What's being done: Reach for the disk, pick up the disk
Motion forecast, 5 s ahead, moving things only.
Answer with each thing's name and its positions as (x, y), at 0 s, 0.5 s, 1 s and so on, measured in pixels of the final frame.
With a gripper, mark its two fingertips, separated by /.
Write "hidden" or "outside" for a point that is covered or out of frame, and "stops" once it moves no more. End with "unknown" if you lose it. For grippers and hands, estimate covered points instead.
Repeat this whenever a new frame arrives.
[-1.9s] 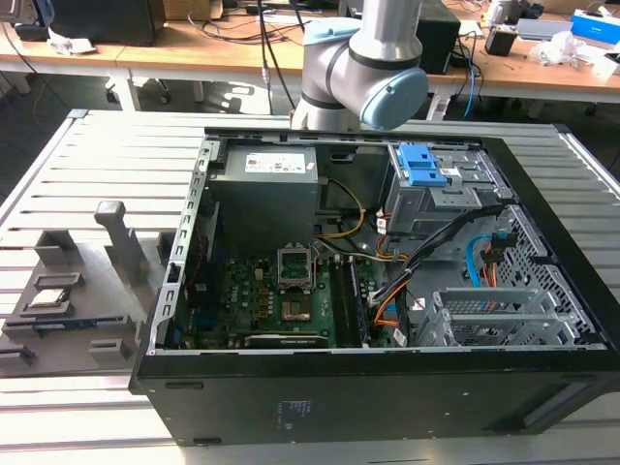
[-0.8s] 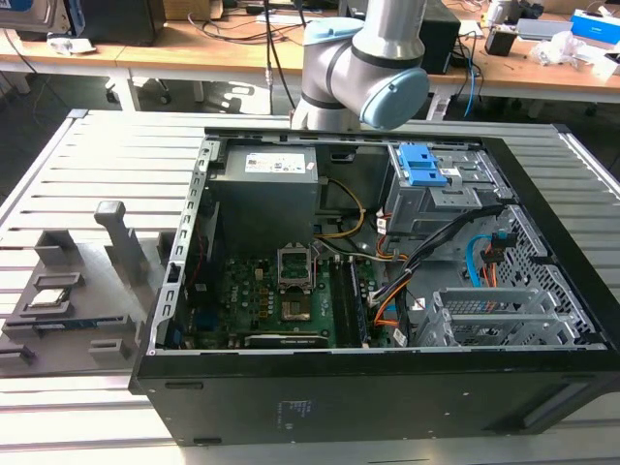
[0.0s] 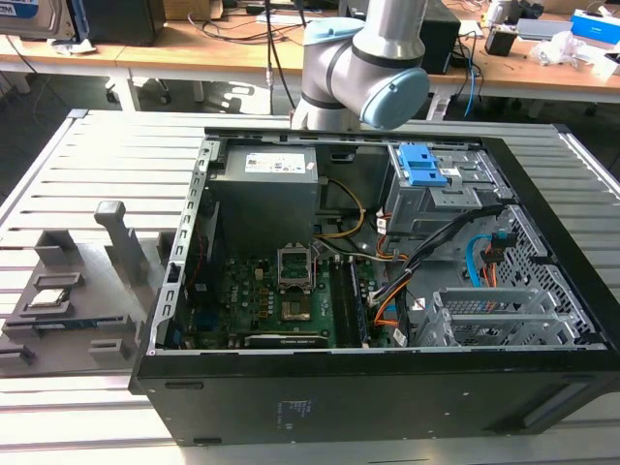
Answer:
hard disk in blue caddy: (4, 0) (9, 0) (14, 0) (19, 0) (25, 1) (31, 8) (39, 18) (48, 33) (54, 46) (58, 57) (62, 67)
gripper: outside outside outside outside outside outside outside outside outside outside/(1, 10) (21, 16)/(8, 26)

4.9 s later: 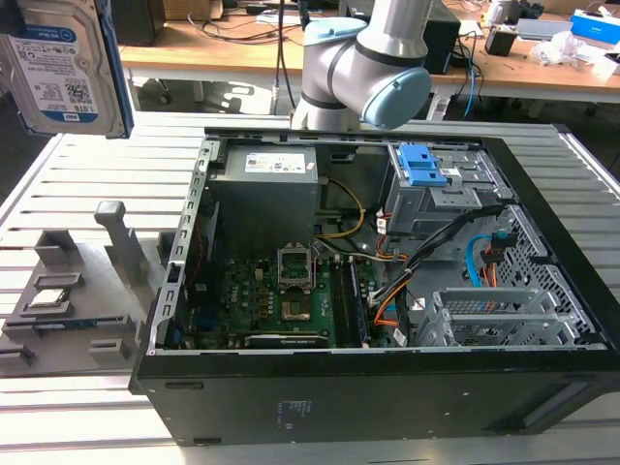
hard disk in blue caddy: (61, 65) (65, 74) (67, 76) (68, 77) (81, 77) (95, 77) (108, 77) (121, 77) (139, 77) (157, 77) (175, 77)
gripper: (20, 13)/(7, 23) (27, 26)/(14, 36) (28, 27)/(15, 38) (29, 27)/(17, 38) (38, 27)/(26, 38) (51, 28)/(40, 39) (67, 28)/(57, 39) (84, 29)/(74, 39) (103, 29)/(95, 40) (121, 30)/(114, 41) (143, 31)/(136, 41)

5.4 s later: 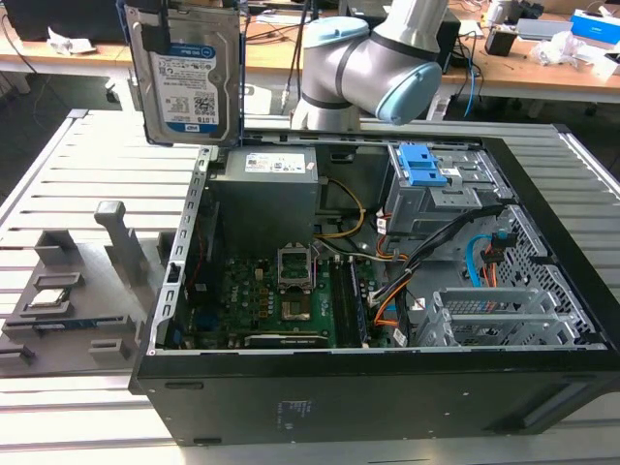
hard disk in blue caddy: (190, 78) (208, 78) (227, 78) (245, 78) (262, 78) (279, 78) (297, 78) (315, 79) (333, 79) (350, 79) (366, 79)
gripper: (160, 31)/(155, 42) (178, 32)/(173, 43) (197, 33)/(194, 43) (212, 33)/(209, 44) (237, 34)/(235, 45) (252, 35)/(251, 45) (271, 35)/(272, 46) (289, 36)/(290, 47) (309, 37)/(312, 48) (326, 38)/(329, 48) (345, 39)/(349, 49)

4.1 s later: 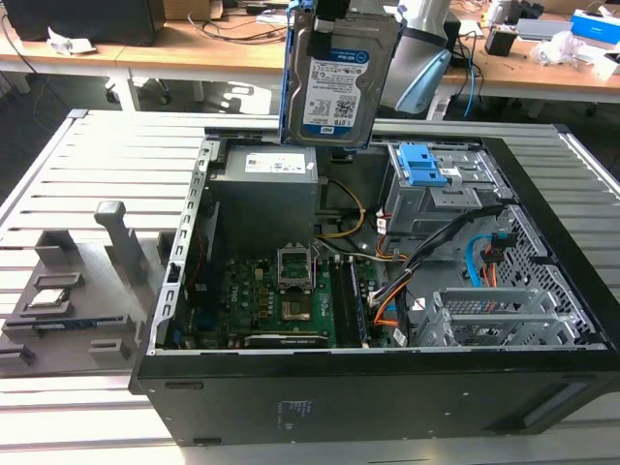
hard disk in blue caddy: (337, 79) (354, 79) (369, 79) (384, 79) (396, 80) (408, 80) (421, 80) (433, 80) (438, 81) (443, 82) (448, 82)
gripper: (314, 37)/(317, 48) (329, 38)/(332, 48) (348, 39)/(352, 49) (366, 39)/(371, 50) (379, 40)/(385, 51) (394, 41)/(400, 51) (406, 41)/(413, 52) (420, 42)/(428, 53) (433, 43)/(441, 53) stops

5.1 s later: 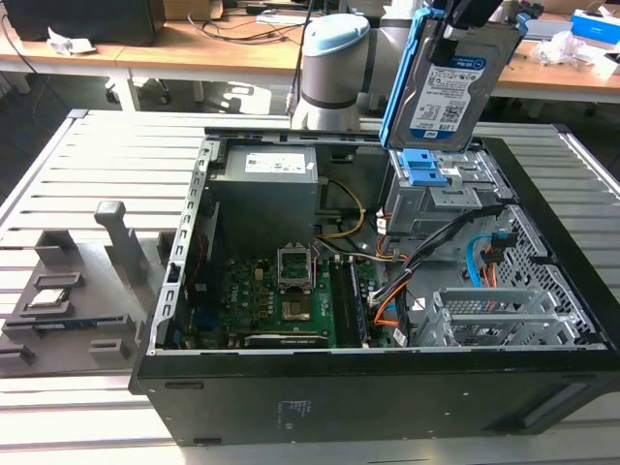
hard disk in blue caddy: (449, 82) (452, 86) (454, 90) (456, 93) (458, 97) (461, 100) (463, 103) (466, 106) (467, 109) (470, 113) (473, 117)
gripper: (434, 44)/(443, 55) (437, 48)/(445, 59) (439, 52)/(448, 63) (441, 54)/(450, 66) (443, 57)/(452, 69) (444, 59)/(454, 71) (447, 62)/(456, 75) (448, 65)/(458, 78) (450, 68)/(460, 81) (453, 71)/(463, 85) (456, 76)/(467, 90)

